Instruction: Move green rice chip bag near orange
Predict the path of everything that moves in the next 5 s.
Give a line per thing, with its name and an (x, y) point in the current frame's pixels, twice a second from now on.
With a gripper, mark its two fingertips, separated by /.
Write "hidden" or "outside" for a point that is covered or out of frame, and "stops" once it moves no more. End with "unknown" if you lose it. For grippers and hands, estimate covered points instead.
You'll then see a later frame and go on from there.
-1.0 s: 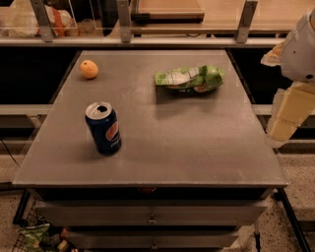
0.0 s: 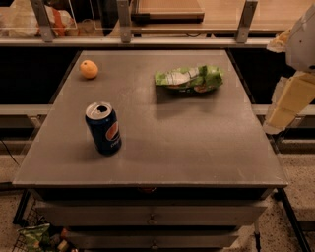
robot gripper: (270, 130)/(269, 47) (263, 109)/(275, 37) (248, 95)/(268, 31) (229, 84)/(254, 26) (211, 80)/(240, 30) (205, 77)/(235, 34) (201, 77)/(232, 41) (197, 80)/(227, 47) (192, 85)/(222, 52) (192, 82)/(210, 62) (195, 78)/(201, 68)

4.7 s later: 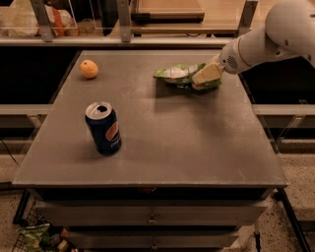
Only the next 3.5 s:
green rice chip bag: (188, 77) (188, 76) (184, 67) (173, 54) (161, 42) (150, 39) (140, 47) (132, 53)
robot gripper: (194, 80)/(203, 67) (195, 76)/(200, 68) (192, 64)/(195, 58) (183, 48)/(186, 42) (170, 36)/(173, 29) (159, 32)/(162, 25) (148, 40)/(151, 33) (140, 45)/(143, 38)

